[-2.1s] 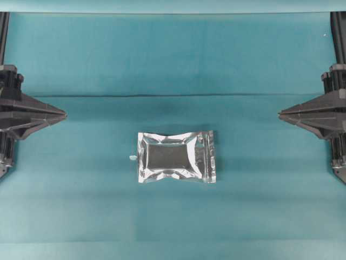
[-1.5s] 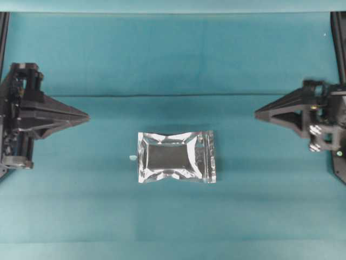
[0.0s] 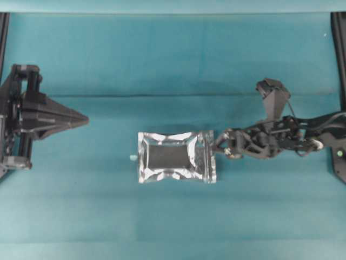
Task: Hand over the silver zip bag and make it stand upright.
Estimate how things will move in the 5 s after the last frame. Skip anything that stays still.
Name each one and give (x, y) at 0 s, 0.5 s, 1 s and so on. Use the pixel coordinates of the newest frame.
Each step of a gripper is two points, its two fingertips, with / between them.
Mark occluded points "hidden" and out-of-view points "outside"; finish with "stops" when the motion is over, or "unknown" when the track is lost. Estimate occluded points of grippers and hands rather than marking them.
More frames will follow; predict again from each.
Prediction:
silver zip bag: (177, 157) (177, 157) (177, 157) (177, 157) (174, 159) (170, 162) (166, 165) (176, 160) (186, 152) (179, 148) (176, 145)
robot's left gripper: (89, 119)/(89, 119) (89, 117)/(89, 117) (85, 111)/(85, 111) (84, 111)/(84, 111) (84, 111)/(84, 111) (84, 111)/(84, 111) (83, 111)/(83, 111) (80, 110)/(80, 111) (73, 112)/(73, 112) (75, 118)/(75, 118) (76, 113)/(76, 115)
robot's right gripper: (208, 146)/(230, 146) (194, 155)/(214, 156) (191, 150)/(211, 152) (188, 150)/(207, 152) (186, 150)/(205, 152) (189, 148)/(191, 148) (180, 155)/(182, 154) (183, 142)/(185, 140) (185, 134)/(186, 131) (175, 129)/(175, 126) (171, 136)/(171, 134)

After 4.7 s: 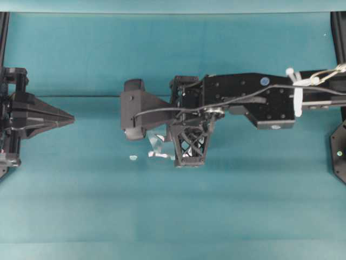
robot's left gripper: (75, 118)/(75, 118) (78, 104)/(77, 126) (90, 109)/(89, 145) (117, 124)/(116, 158) (151, 129)/(152, 161) (166, 133)/(169, 163) (172, 125)/(176, 154) (176, 129)/(180, 154) (177, 137)/(178, 148) stops
robot's right gripper: (172, 132)/(172, 129) (170, 138)/(170, 135) (170, 139)/(170, 136) (170, 139)/(170, 136) (169, 139)/(169, 136) (167, 139)/(166, 136) (169, 140)/(169, 137) (170, 139)/(169, 136) (171, 138)/(171, 135) (173, 139)/(173, 136) (174, 157)/(173, 121)

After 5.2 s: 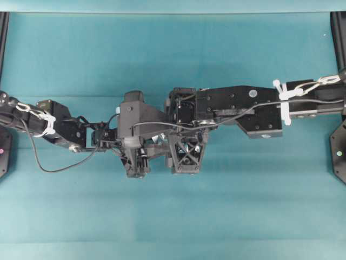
robot's right gripper: (173, 158)/(172, 121) (178, 149)/(178, 111) (193, 142)/(198, 101) (223, 145)/(229, 103) (249, 156)/(252, 117) (255, 157)/(257, 120) (260, 156)/(262, 119) stops

